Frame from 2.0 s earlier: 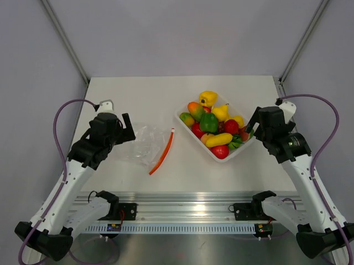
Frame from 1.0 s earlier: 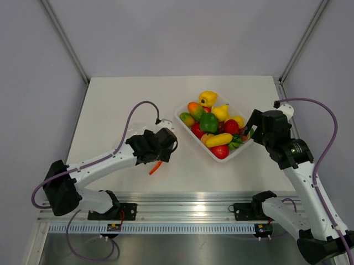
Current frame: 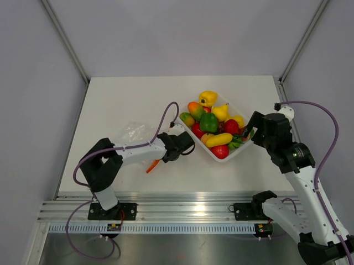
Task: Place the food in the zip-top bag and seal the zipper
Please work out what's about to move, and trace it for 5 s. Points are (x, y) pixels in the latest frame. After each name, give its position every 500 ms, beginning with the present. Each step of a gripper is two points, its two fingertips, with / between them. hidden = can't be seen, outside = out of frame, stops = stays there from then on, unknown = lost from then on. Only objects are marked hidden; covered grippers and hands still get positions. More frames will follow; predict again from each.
clear zip-top bag with orange zipper: (143, 145) (144, 138) (157, 134) (156, 135) (156, 133) (153, 133) (150, 137) (155, 139) (158, 139) (159, 139) (161, 138)
robot's left gripper: (157, 149)/(161, 151) (157, 135)/(157, 135) (166, 129)/(166, 129) (163, 128)/(163, 128) (152, 129)/(152, 129) (152, 125)/(152, 125) (159, 127)/(159, 127) (167, 130)/(167, 130) (169, 130)/(169, 130) stops
robot's right gripper: (245, 129)/(265, 137) (224, 130)/(241, 136) (186, 134)/(201, 137) (173, 129)/(183, 132) (176, 124)/(176, 124) (183, 125)/(187, 124) (202, 113)/(221, 112) (211, 123)/(230, 122) (203, 124)/(221, 123) (201, 123)/(216, 123) (203, 126)/(216, 126)

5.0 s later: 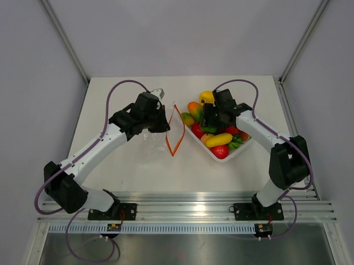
clear zip-top bag with orange zipper: (161, 138) (162, 138) (164, 138) (166, 138) (164, 138) (168, 137) (174, 137) (174, 136) (176, 136) (175, 134) (173, 133)
green bell pepper: (209, 123) (197, 119) (187, 118) (184, 125) (184, 128) (185, 129) (185, 129) (182, 136) (165, 146) stops
robot's left gripper: (169, 128)/(169, 128) (170, 128)/(170, 128) (172, 128)/(172, 128) (174, 128)/(174, 128) (177, 126)/(177, 126) (178, 125)/(178, 125) (178, 124)/(178, 124) (177, 123)/(177, 123) (177, 124)/(177, 124) (175, 122)/(175, 122) (168, 120)/(168, 120)
robot's right gripper: (203, 126)/(216, 126) (203, 116)/(217, 118) (182, 120)/(194, 120) (179, 129)/(191, 129) (178, 131)/(190, 131) (177, 133)/(191, 133) (179, 131)/(193, 130) (179, 131)/(195, 130) (188, 125)/(206, 125) (191, 132)/(191, 132) (178, 123)/(190, 122)

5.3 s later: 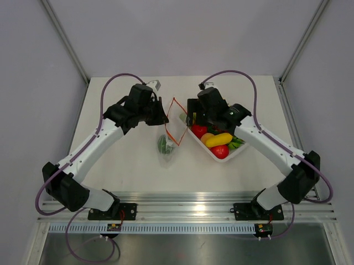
clear zip-top bag with orange zipper: (172, 131) (173, 131) (175, 132) (175, 132) (176, 133) (176, 134) (176, 135) stops
long yellow mango: (219, 140) (219, 140) (218, 140) (217, 140) (215, 135) (200, 125) (188, 125) (182, 134) (176, 142) stops
red apple: hidden (231, 127) (231, 127) hidden hidden hidden hidden hidden (231, 127) (228, 126) (212, 119)
robot's left gripper: (168, 120)/(168, 120) (170, 121)/(170, 121) (176, 121)/(176, 121) (176, 122)/(176, 122) (177, 123)/(177, 123) stops
robot's right gripper: (187, 120)/(204, 120) (217, 131)/(232, 139) (215, 133)/(228, 143) (215, 134)/(223, 140) (215, 129)/(222, 135) (200, 106)/(208, 109) (186, 117)/(195, 118) (190, 117)/(206, 118) (224, 115)/(242, 119) (224, 125)/(239, 127) (227, 116)/(239, 119)

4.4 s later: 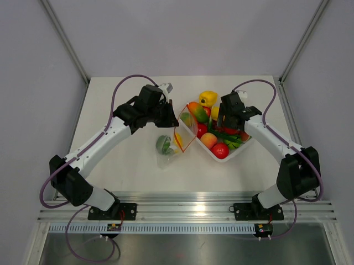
red apple: (231, 127) (215, 120) (198, 116) (181, 140) stops
watermelon slice: (244, 134) (244, 134) hidden hidden (244, 134) (244, 134) (244, 134) (244, 133) (246, 129) (244, 122) (235, 116)
robot's right gripper: (223, 124)/(239, 127) (227, 120)/(240, 122) (192, 115)/(205, 115) (183, 126)/(202, 125) (241, 116)/(259, 121) (247, 126)/(260, 129) (246, 127)/(255, 129) (247, 128)/(253, 129) (249, 123)/(253, 123) (250, 117)/(253, 118) (242, 109)/(245, 110)

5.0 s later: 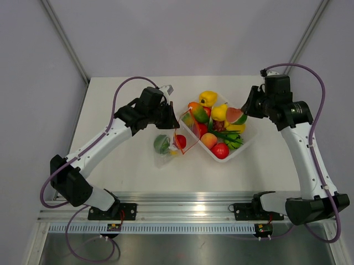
watermelon slice: (236, 116) (207, 124) (187, 128) (181, 130) (174, 138) (171, 142) stops
peach: (209, 140) (209, 140) (209, 140) (209, 140) (209, 140) (209, 140) (209, 141) (211, 136) (210, 123) (195, 128) (188, 139)
red tomato: (220, 151) (220, 151) (220, 151) (220, 151) (220, 151) (220, 151) (220, 151) (219, 150) (217, 148) stops
robot's right gripper: (243, 109)/(246, 110) (212, 112)/(215, 112) (192, 120)/(195, 120) (179, 123)/(185, 124) (202, 119)/(213, 120) (209, 133)/(224, 135) (202, 137)/(218, 139) (205, 133)/(219, 135) (208, 117)/(222, 120) (187, 124)/(201, 125) (185, 126)/(202, 126)

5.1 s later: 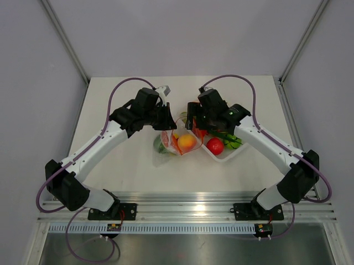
green bell pepper: (162, 144) (162, 144) (163, 144) (160, 143) (158, 142) stops
watermelon slice: (170, 142) (170, 142) (168, 140) (164, 141) stops
peach: (187, 142) (188, 142) (183, 140) (178, 140) (176, 142) (177, 142) (177, 142) (178, 142) (178, 143) (178, 143) (176, 145)
red tomato: (215, 146) (216, 147) (216, 146) (216, 146) (216, 146) (217, 147) (216, 147) (218, 139) (204, 126) (186, 131) (183, 130)
robot's left gripper: (176, 127)/(176, 127) (176, 126)/(176, 126) (172, 124)/(172, 124) (167, 122)/(167, 122) (168, 122)/(168, 122) (169, 121)/(169, 121) (169, 122)/(169, 122) stops
robot's right gripper: (187, 126)/(203, 126) (199, 133)/(210, 133) (194, 133)/(194, 133) (184, 127)/(194, 127) (210, 123)/(223, 125) (208, 139)/(225, 141) (209, 143)/(225, 146) (212, 135)/(227, 138) (197, 119)/(213, 120) (179, 129)/(195, 129) (175, 128)/(192, 127)

